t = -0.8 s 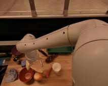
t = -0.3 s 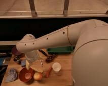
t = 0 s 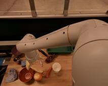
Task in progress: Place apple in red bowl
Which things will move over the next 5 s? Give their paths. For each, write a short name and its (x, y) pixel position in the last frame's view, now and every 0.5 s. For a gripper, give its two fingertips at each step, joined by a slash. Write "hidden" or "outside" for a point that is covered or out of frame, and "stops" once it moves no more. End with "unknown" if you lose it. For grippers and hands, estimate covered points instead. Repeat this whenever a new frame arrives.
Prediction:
red-yellow apple: (38, 76) (38, 76) (38, 76) (38, 76) (38, 76) (38, 76) (38, 76) (38, 76) (38, 77) (37, 77) (35, 74)
robot's right gripper: (30, 69)/(42, 60) (30, 69)/(42, 60) (30, 69)/(42, 60) (30, 69)/(42, 60) (33, 69)/(45, 60) (32, 74)/(44, 67) (30, 79)/(43, 71) (30, 81)/(43, 73) (33, 81)/(43, 75) (37, 78)/(39, 77) (38, 76)/(39, 75)

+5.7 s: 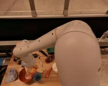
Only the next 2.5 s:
red-yellow apple: (32, 70) (30, 71) (28, 73) (28, 74) (28, 75) (28, 75)
robot's right gripper: (34, 71)/(36, 70) (30, 71)/(31, 70) (26, 75)/(32, 70) (21, 79)/(33, 70) (22, 78)/(34, 69) (23, 72)/(36, 63)

